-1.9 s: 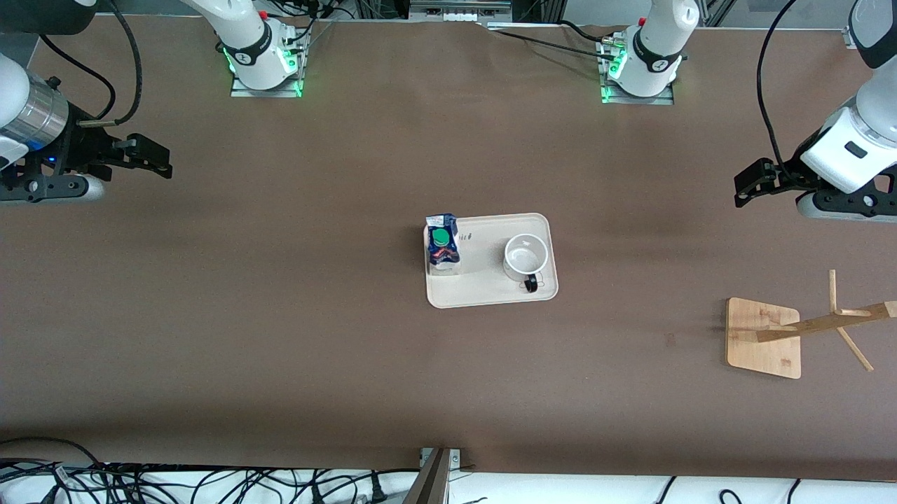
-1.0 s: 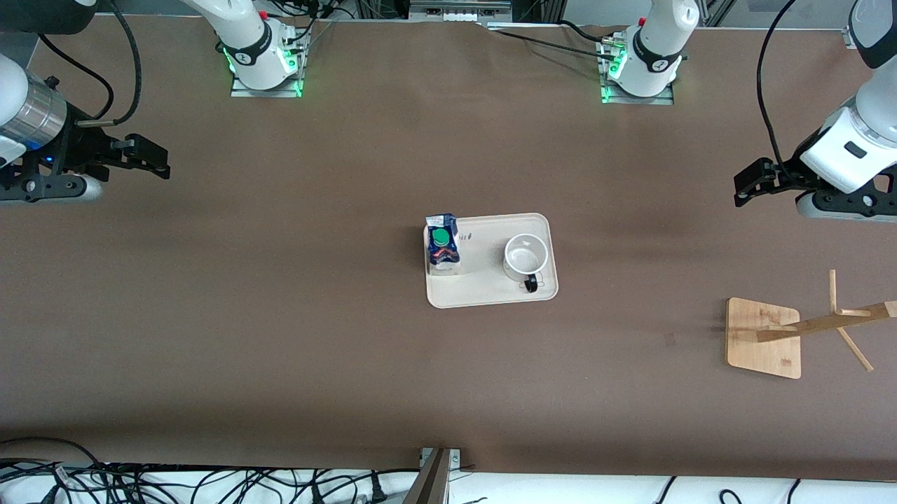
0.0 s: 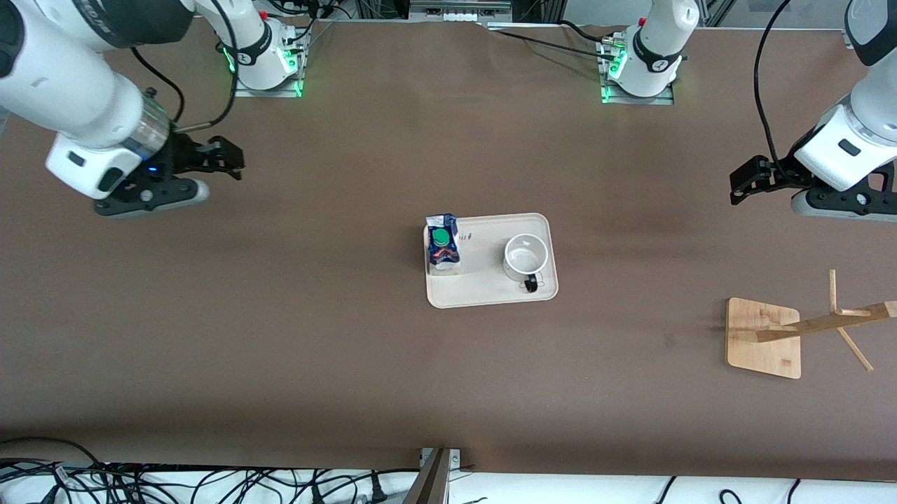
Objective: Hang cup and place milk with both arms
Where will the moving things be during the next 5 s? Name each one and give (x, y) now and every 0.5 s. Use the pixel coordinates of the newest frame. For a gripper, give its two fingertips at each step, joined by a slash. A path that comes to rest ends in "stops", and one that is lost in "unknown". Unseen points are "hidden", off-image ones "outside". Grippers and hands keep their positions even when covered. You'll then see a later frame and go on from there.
blue and white milk carton: (443, 242) (443, 242) (443, 242) (443, 242) (443, 242) (435, 242) (414, 243) (383, 244) (289, 245) (226, 246) (227, 246)
robot's left gripper: (734, 200)/(791, 204) (733, 200)/(790, 204) (732, 199)/(789, 203) (730, 198)/(787, 202) (725, 197)/(782, 202) (725, 197)/(782, 202) (725, 197)/(783, 202) (724, 194)/(780, 199) (708, 206)/(765, 214) (613, 235)/(665, 229) (509, 261)/(551, 250)
robot's right gripper: (176, 185)/(230, 175) (314, 209)/(361, 199) (402, 230)/(446, 223) (423, 231)/(465, 226) (425, 236)/(454, 233) (431, 236)/(448, 234) (424, 221)/(442, 219) (365, 231)/(384, 229) (226, 243)/(247, 239) (194, 236)/(213, 233) (200, 239)/(218, 236)

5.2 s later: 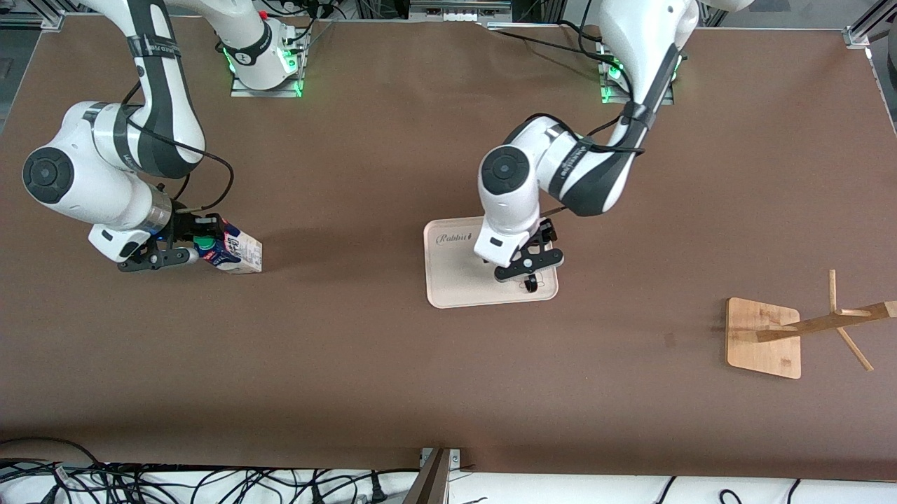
white smiley mug with black handle: (526, 258) (526, 258) (526, 258) (591, 253) (655, 248) hidden hidden hidden (842, 343) (820, 315) (819, 314)
robot's left gripper: (500, 259)/(539, 247) (492, 267)/(520, 256) (505, 264)/(508, 263) (535, 264)/(538, 262) (684, 266)/(687, 265) (771, 282)/(775, 282) (794, 292)/(799, 292) (822, 290)/(826, 289) (794, 281)/(834, 276) (749, 238)/(809, 234) (725, 221)/(775, 222)
robot's right gripper: (200, 238)/(219, 235) (185, 240)/(225, 233) (163, 237)/(207, 228) (127, 205)/(177, 197) (121, 203)/(172, 194) (102, 188)/(153, 178) (91, 161)/(144, 153) (84, 159)/(139, 152) (84, 160)/(138, 153) (76, 164)/(133, 158) (73, 163)/(130, 157)

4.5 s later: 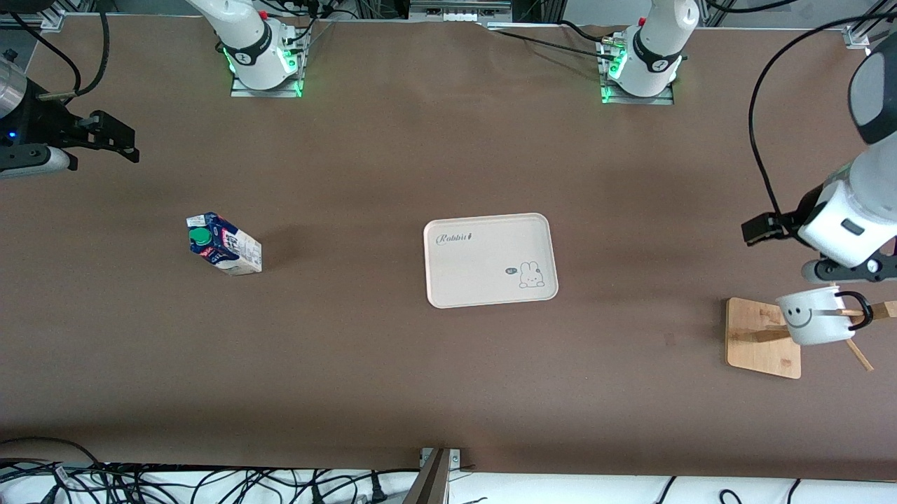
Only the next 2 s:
robot's left gripper: (749, 239)/(810, 235) (726, 223)/(776, 224) (721, 197)/(775, 199) (743, 223)/(799, 225) (743, 224)/(801, 227)

